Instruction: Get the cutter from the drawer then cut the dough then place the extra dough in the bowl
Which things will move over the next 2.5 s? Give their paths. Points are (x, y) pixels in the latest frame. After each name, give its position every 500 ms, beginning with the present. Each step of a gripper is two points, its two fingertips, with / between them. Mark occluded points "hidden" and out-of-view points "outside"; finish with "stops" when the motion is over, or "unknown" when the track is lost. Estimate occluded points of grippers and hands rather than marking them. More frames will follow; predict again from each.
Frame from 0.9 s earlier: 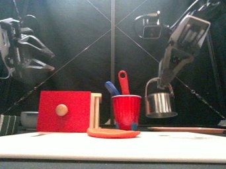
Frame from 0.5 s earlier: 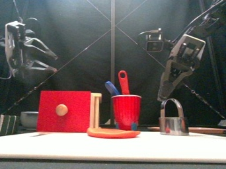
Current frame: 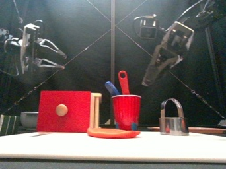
left gripper: (66, 57)/(64, 68) (73, 77)/(72, 79) (76, 88)/(74, 89) (79, 95)/(76, 96) stops
right gripper: (146, 86)/(143, 84) (100, 80)/(97, 78) (68, 92)/(66, 89) (46, 103)/(43, 100) (42, 108)/(39, 106) (43, 108)/(41, 105)

